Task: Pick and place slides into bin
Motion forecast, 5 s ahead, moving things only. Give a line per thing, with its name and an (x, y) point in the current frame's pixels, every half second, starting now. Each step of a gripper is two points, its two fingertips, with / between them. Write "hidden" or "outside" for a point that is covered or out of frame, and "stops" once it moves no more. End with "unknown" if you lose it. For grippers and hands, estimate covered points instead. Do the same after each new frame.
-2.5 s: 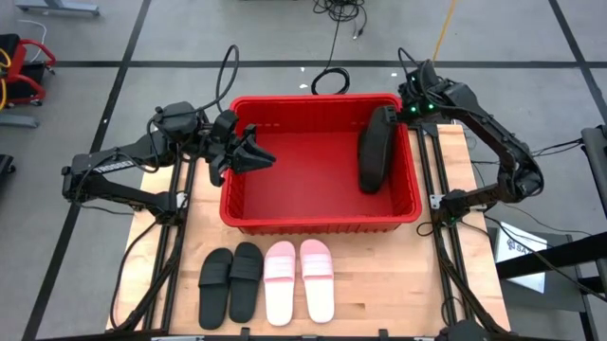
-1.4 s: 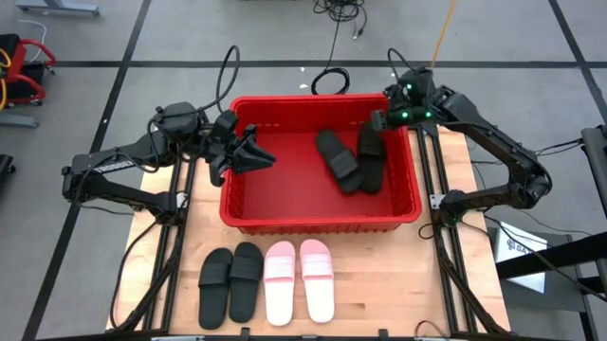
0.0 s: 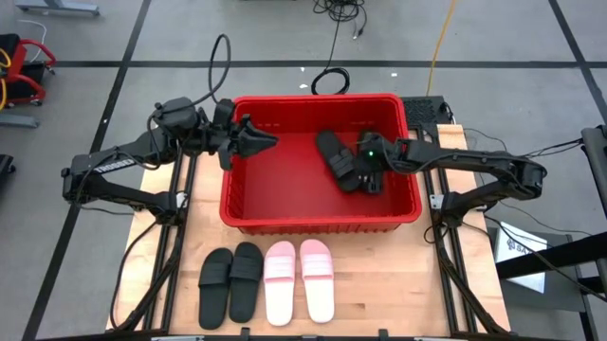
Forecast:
black slide: (339, 161) (339, 161) (339, 161) (339, 161) (340, 160) (349, 153) (364, 150) (374, 153) stops
robot's left gripper: (277, 139)/(276, 143) (277, 142)/(275, 145) (277, 143)/(275, 147) (277, 143)/(275, 147) (277, 145)/(275, 148) (277, 144)/(275, 147) (277, 144)/(275, 148) (277, 144)/(275, 148) (277, 145)/(275, 149) (276, 148)/(274, 152) (275, 155)/(272, 159)
robot's right gripper: (357, 174)/(356, 158) (349, 168)/(349, 152) (354, 173)/(353, 157) (348, 170)/(348, 155) (349, 159)/(349, 158) (358, 153)/(358, 153) (367, 137)/(367, 137) (380, 138)/(380, 138) (387, 149)/(387, 149) (382, 160)/(382, 159) (383, 165)/(386, 159)

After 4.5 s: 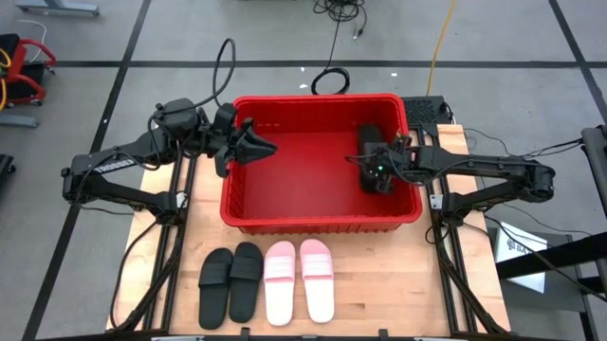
robot's left gripper: (276, 148)/(274, 152) (275, 155)/(272, 159) (275, 155)/(272, 159) (275, 148)/(272, 152) (272, 142)/(269, 145) (267, 149)/(263, 152) (266, 152)/(262, 154) (263, 136)/(258, 139) (263, 144)/(258, 146) (262, 125)/(258, 128) (260, 119)/(256, 124)
robot's right gripper: (382, 160)/(382, 159) (383, 165)/(386, 159) (388, 170)/(393, 160) (377, 163)/(383, 154) (353, 138)/(358, 130) (348, 128)/(352, 122) (330, 145)/(331, 139) (331, 192)/(327, 183) (338, 244)/(334, 233) (345, 265)/(342, 253) (327, 244)/(327, 231)

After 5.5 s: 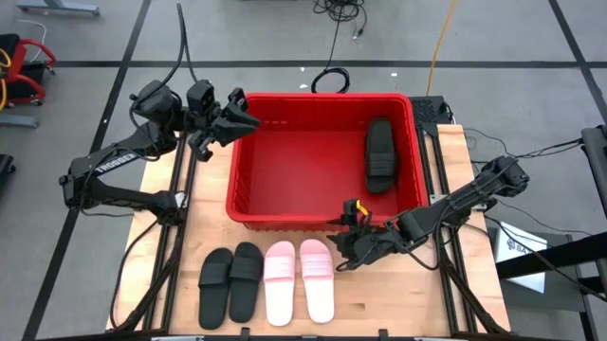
pink slide: (318, 280) (318, 280) (318, 280) (318, 280) (318, 277) (319, 272) (322, 270) (326, 269) (329, 267) (332, 245) (333, 198)
robot's left gripper: (258, 123)/(254, 129) (256, 131)/(251, 136) (262, 126)/(258, 131) (266, 126)/(262, 131) (266, 128)/(263, 133) stops
robot's right gripper: (327, 233)/(326, 220) (326, 267)/(325, 254) (325, 273)/(325, 263) (326, 282)/(324, 272) (320, 266)/(319, 257) (319, 262)/(318, 255) (318, 260)/(318, 260) (322, 256)/(322, 255) (328, 252)/(328, 252) (332, 233)/(332, 233) (338, 179)/(338, 179)

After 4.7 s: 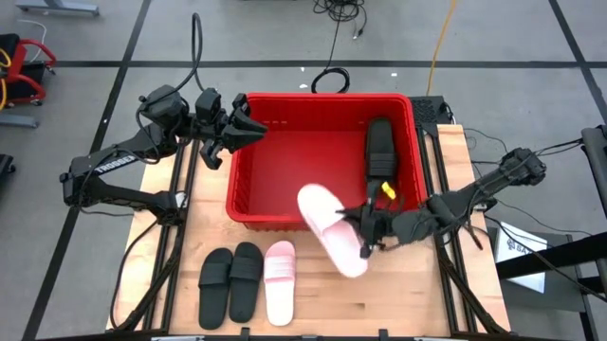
pink slide: (333, 230) (334, 177) (340, 155) (345, 145) (342, 148) (342, 148) (347, 152) (347, 152) (347, 154) stops
robot's left gripper: (266, 131)/(263, 136) (266, 120)/(264, 126) (258, 96)/(257, 100) (247, 76)/(247, 81) stops
robot's right gripper: (335, 212)/(335, 212) (339, 163)/(339, 163) (345, 139)/(345, 139) (349, 129)/(349, 129) (344, 130)/(344, 130) (343, 133)/(343, 133) (350, 139)/(350, 139) (349, 138)/(349, 137) (348, 142)/(351, 134) (347, 144)/(351, 136) (353, 144)/(357, 134)

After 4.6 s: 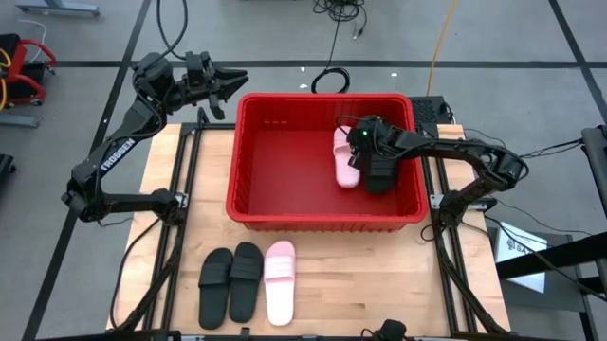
robot's left gripper: (246, 74)/(247, 79) (246, 74)/(248, 79) (246, 74)/(248, 79) (251, 90)/(251, 95) (267, 129)/(265, 134) (277, 175)/(275, 182) (272, 203)/(272, 211) (280, 222)/(280, 229) (278, 239)/(278, 254) (282, 262)/(281, 278) (281, 273)/(279, 290)
robot's right gripper: (350, 144)/(354, 135) (353, 143)/(357, 134) (349, 140)/(353, 131) (344, 150)/(347, 139) (344, 152)/(347, 141) (341, 158)/(345, 148) stops

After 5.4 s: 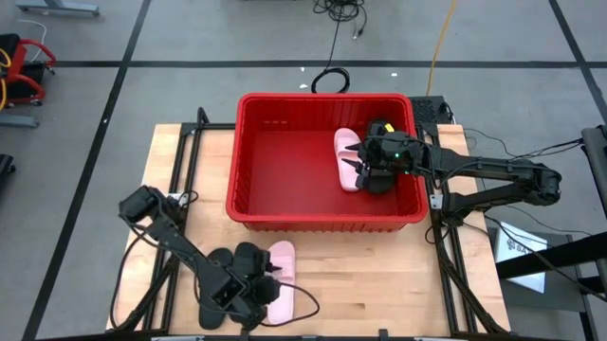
pink slide: (280, 282) (281, 282) (281, 277) (283, 274) (281, 275) (277, 273) (268, 264) (262, 248) (271, 223) (274, 222) (278, 222)
robot's left gripper: (282, 269)/(281, 285) (283, 261)/(282, 277) (284, 264)/(283, 270) (285, 266)/(284, 266) (284, 265)/(284, 265) (280, 259)/(280, 259) (271, 246)/(271, 246) (269, 225)/(269, 225) (267, 206)/(267, 206) (272, 198)/(272, 198) (277, 199)/(277, 199)
robot's right gripper: (341, 158)/(344, 149) (341, 162)/(344, 153) (339, 159)/(342, 149) (339, 158)/(342, 149) (338, 158)/(342, 149) (338, 161)/(341, 151) (332, 179)/(333, 168) (333, 196)/(333, 184) (334, 203)/(334, 190) (334, 200)/(335, 188) (330, 205)/(331, 194)

